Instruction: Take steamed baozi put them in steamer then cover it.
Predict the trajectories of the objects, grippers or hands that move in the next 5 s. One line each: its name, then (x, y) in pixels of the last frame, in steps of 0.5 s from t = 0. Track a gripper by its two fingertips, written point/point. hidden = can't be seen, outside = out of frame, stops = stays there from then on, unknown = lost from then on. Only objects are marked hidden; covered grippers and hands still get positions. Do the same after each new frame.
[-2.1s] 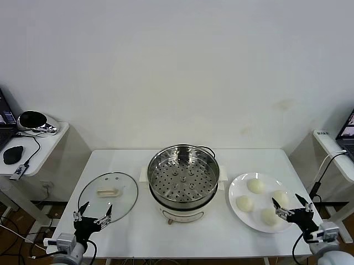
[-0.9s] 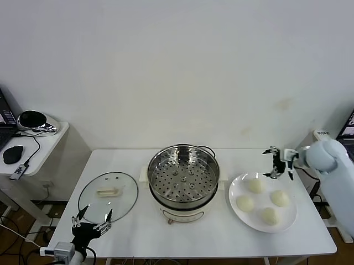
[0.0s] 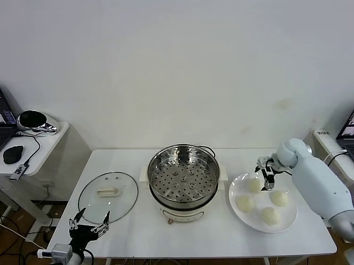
white steamed baozi: (256, 185) (256, 185) (253, 174) (250, 163) (229, 152) (194, 141) (185, 146) (180, 157) (180, 159) (179, 161) (179, 162)
robot's right gripper: (256, 174)/(261, 191) (256, 176)/(261, 194) (256, 179)/(258, 191) (251, 157)/(253, 169) (214, 132)/(220, 144) (186, 137)/(198, 145) (178, 146)/(191, 150) (174, 157)/(187, 160) (172, 159)/(187, 162) (171, 150)/(189, 158) (204, 135)/(217, 153)

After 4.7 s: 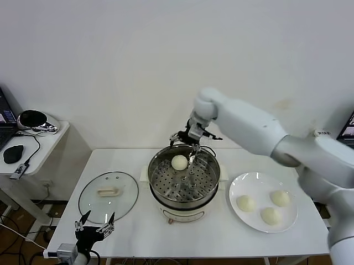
white steamed baozi: (245, 203) (245, 203) (245, 203) (245, 203) (245, 203) (245, 203) (245, 202) (247, 199) (243, 181) (222, 159) (193, 157)
robot's left gripper: (91, 209)/(115, 211) (95, 210)/(119, 213) (96, 211)/(119, 213) (96, 215)/(119, 217) (98, 217)/(121, 219) (99, 217)/(121, 220) (99, 217)/(122, 220) (99, 217)/(122, 220) (95, 216)/(119, 219) (92, 212)/(116, 215) (91, 208)/(116, 210)
robot's right gripper: (178, 141)/(195, 153) (226, 136)/(235, 156) (252, 157)/(258, 177) (248, 177)/(254, 197) (245, 189)/(250, 208) (244, 193)/(249, 212) (244, 194)/(248, 212) (248, 193)/(251, 205) (242, 168)/(245, 181) (217, 147)/(220, 160) (186, 154)/(189, 167)

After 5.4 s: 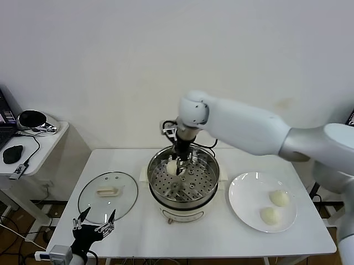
white steamed baozi: (175, 168) (169, 174) (164, 178) stops
white steamed baozi: (270, 216) (270, 216) (270, 216) (270, 216) (270, 216) (270, 216) (270, 216) (270, 216) (270, 216) (270, 208) (254, 174)
robot's left gripper: (92, 206)/(116, 209) (94, 206)/(118, 209) (95, 206)/(119, 209) (96, 204)/(120, 207) (99, 205)/(123, 208) (99, 207)/(123, 210) (100, 207)/(124, 210) (100, 209)/(124, 212) (101, 210)/(124, 213) (102, 210)/(125, 213) (100, 207)/(123, 210)
robot's right gripper: (173, 165)/(176, 177) (164, 171)/(167, 183) (163, 165)/(168, 183) (190, 148)/(195, 167) (244, 157)/(249, 177) (265, 183)/(271, 203) (270, 198)/(277, 218) (269, 205)/(277, 225) (271, 208)/(277, 223) (272, 203)/(276, 213) (253, 160)/(256, 169)

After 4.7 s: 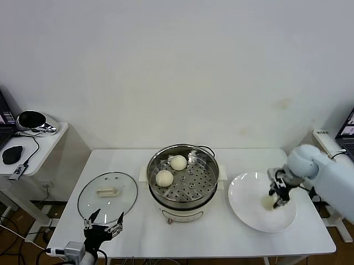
white steamed baozi: (270, 203) (244, 156) (205, 151) (188, 167) (183, 187) (182, 189) (181, 191) stops
robot's left gripper: (101, 208)/(125, 212) (98, 207)/(121, 209) (91, 206)/(115, 207) (90, 205)/(115, 206) (91, 205)/(116, 206) (92, 206)/(117, 207) (92, 206)/(117, 207) (95, 205)/(119, 206) (95, 206)/(120, 207) (97, 209)/(121, 210) (97, 209)/(121, 211)
robot's right gripper: (268, 189)/(272, 199) (237, 145)/(242, 154) (199, 149)/(208, 155) (182, 167)/(193, 169) (177, 186)/(188, 186) (176, 192)/(188, 192) (176, 171)/(198, 177) (228, 141)/(241, 160) (265, 156)/(270, 176) (277, 175)/(283, 194) (281, 185)/(287, 204)

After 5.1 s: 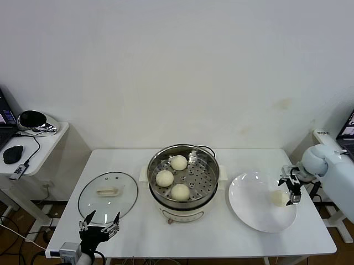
white steamed baozi: (280, 198) (280, 198) (280, 198) (280, 196) (261, 173) (241, 151) (207, 149) (196, 165) (197, 171) (201, 174) (201, 174)
robot's left gripper: (97, 209)/(121, 211) (97, 211)/(121, 213) (98, 212)/(122, 213) (100, 211)/(123, 212) (102, 207)/(126, 209) (98, 201)/(122, 203) (92, 198)/(117, 200) stops
robot's right gripper: (281, 186)/(287, 205) (278, 189)/(284, 207) (279, 188)/(285, 207) (280, 187)/(285, 202) (274, 170)/(278, 185) (241, 141)/(244, 156) (206, 143)/(209, 158) (195, 160)/(199, 174) (201, 166)/(204, 180) (202, 162)/(206, 180) (207, 137)/(208, 157)

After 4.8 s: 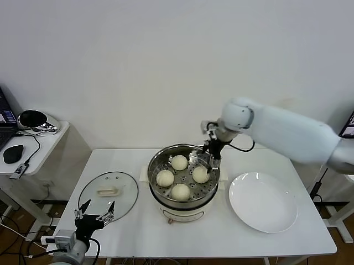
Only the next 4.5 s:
robot's left gripper: (92, 198)/(116, 200) (96, 195)/(119, 196) (96, 192)/(120, 193) (89, 184)/(113, 188) (90, 178)/(105, 189) (98, 184)/(105, 197) (96, 183)/(103, 196) (98, 178)/(104, 190) (98, 174)/(105, 186) (98, 171)/(105, 183)
robot's right gripper: (205, 151)/(208, 170) (218, 109)/(209, 130) (255, 113)/(234, 121) (285, 169)/(265, 166) (295, 187)/(274, 181) (299, 191)/(278, 185) (297, 194)/(276, 187) (295, 196)/(274, 190) (293, 198)/(272, 192) (292, 201)/(271, 195)

